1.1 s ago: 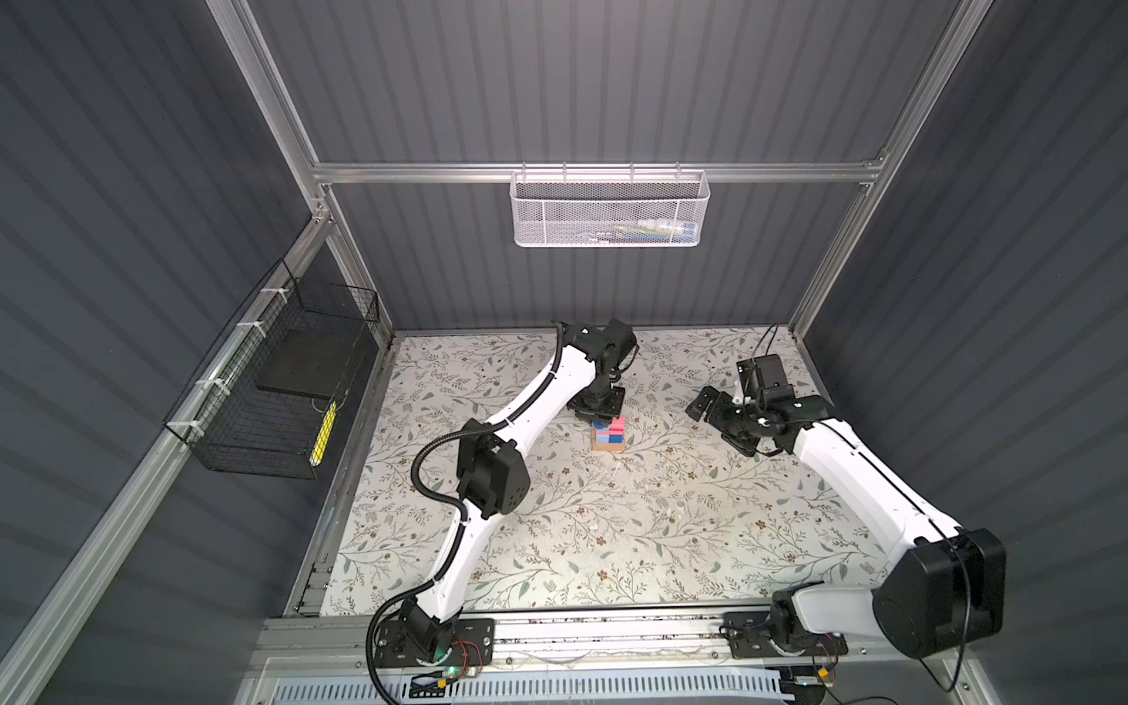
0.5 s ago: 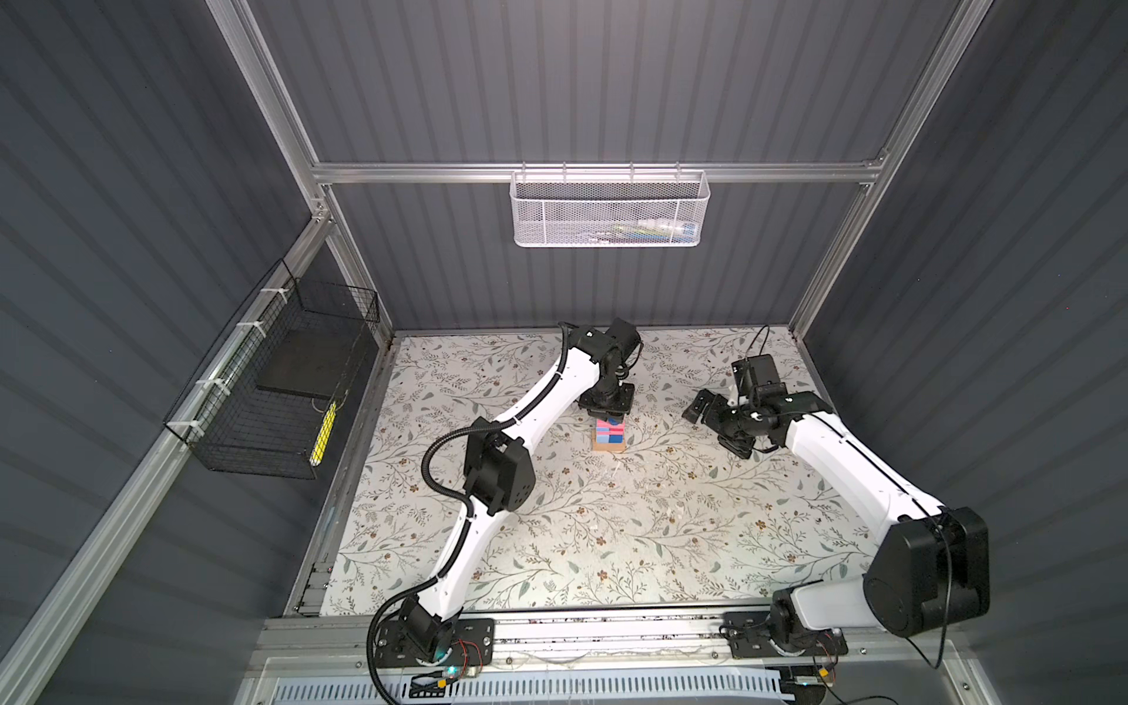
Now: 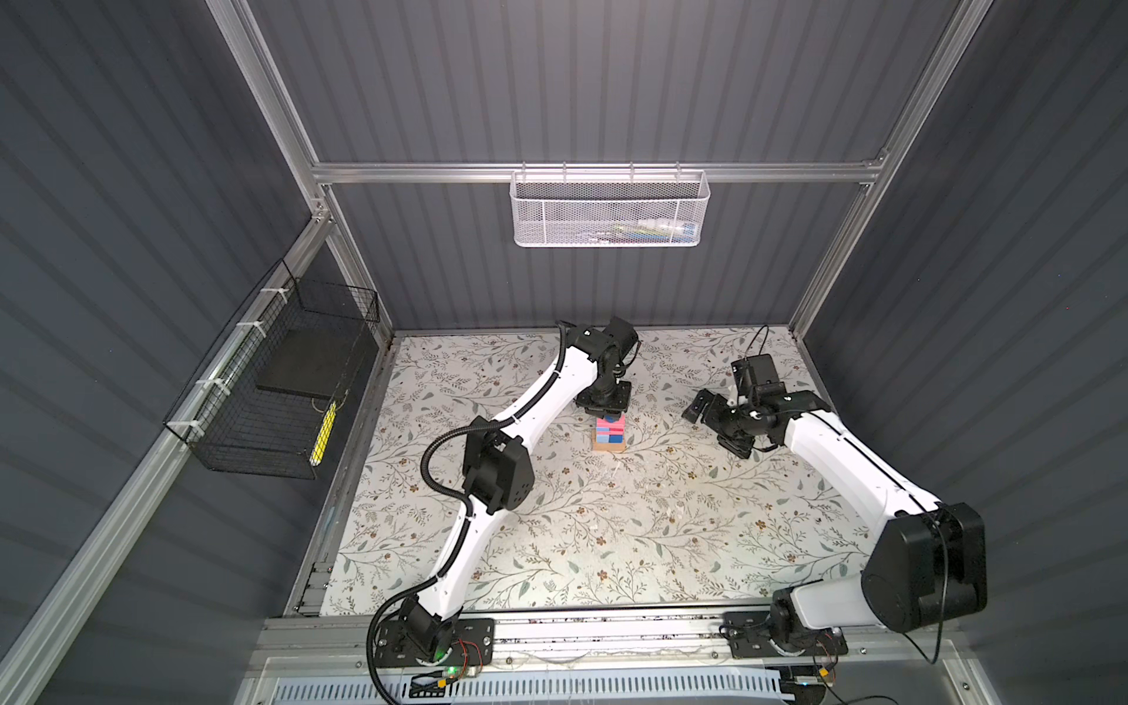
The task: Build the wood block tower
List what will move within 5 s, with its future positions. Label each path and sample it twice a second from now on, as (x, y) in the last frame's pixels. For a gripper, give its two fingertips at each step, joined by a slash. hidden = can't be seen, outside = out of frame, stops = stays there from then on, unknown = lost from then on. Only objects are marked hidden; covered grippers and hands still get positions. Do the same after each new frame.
left gripper: (601, 414)/(619, 416) (601, 414)/(619, 416) (601, 414)/(619, 416) (601, 414)/(619, 416) (601, 414)/(619, 416) (599, 414)/(621, 416) (592, 411)/(625, 415) (585, 367)/(590, 394) (455, 399)/(479, 409) (416, 442)/(448, 442) (419, 442)/(471, 438)
right gripper: (684, 418)/(721, 446) (682, 418)/(719, 446) (683, 418)/(720, 446) (683, 418)/(720, 446) (684, 418)/(721, 446) (684, 418)/(721, 446) (686, 417)/(723, 445) (724, 403)/(761, 428) (734, 423)/(770, 436) (724, 439)/(763, 444) (730, 429)/(773, 434)

